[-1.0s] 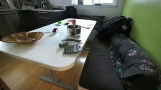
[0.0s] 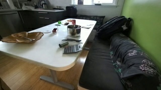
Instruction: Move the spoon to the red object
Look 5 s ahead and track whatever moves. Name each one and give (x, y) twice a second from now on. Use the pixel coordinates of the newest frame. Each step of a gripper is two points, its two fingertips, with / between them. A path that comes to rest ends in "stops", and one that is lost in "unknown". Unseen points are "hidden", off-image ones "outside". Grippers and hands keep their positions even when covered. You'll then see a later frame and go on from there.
metal spoon: (29, 39) (29, 39) (29, 39) (29, 39) (29, 39) (29, 39) (30, 38) (32, 35) (34, 31) (42, 24) (52, 21)
gripper: outside (27, 14)/(28, 14) (25, 21)/(27, 20) (25, 29)/(31, 27) (18, 38)/(26, 37) (27, 38)/(33, 34) (27, 39)/(32, 35) (28, 41)/(30, 39) (34, 34)/(34, 34) (37, 26)/(37, 25) (55, 18)/(55, 17)

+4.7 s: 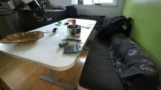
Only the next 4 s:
metal spoon: (46, 20) (57, 21) (58, 23) (56, 26) (55, 27) (56, 27) (56, 28) (55, 30) (55, 30)
gripper: (46, 20)/(47, 20) (59, 20)/(59, 19) (55, 24)/(55, 23) (55, 25)/(56, 25) (55, 26)/(56, 26) (55, 26)/(55, 26) (55, 27)/(56, 27) (55, 28)/(55, 28) (54, 29)/(55, 28)

